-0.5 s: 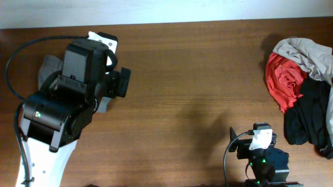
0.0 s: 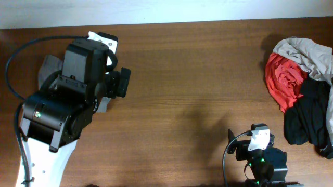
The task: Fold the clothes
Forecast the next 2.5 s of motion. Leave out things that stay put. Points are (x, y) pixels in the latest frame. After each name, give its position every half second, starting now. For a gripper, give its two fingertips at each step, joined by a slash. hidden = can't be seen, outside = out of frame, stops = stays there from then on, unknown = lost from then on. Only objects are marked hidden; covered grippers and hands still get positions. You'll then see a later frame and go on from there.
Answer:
robot's left gripper: (89, 63)/(126, 71) (89, 63)/(126, 71) (55, 74)/(96, 74) (74, 116)/(106, 115) (83, 130)/(112, 130) (87, 132)/(115, 132)

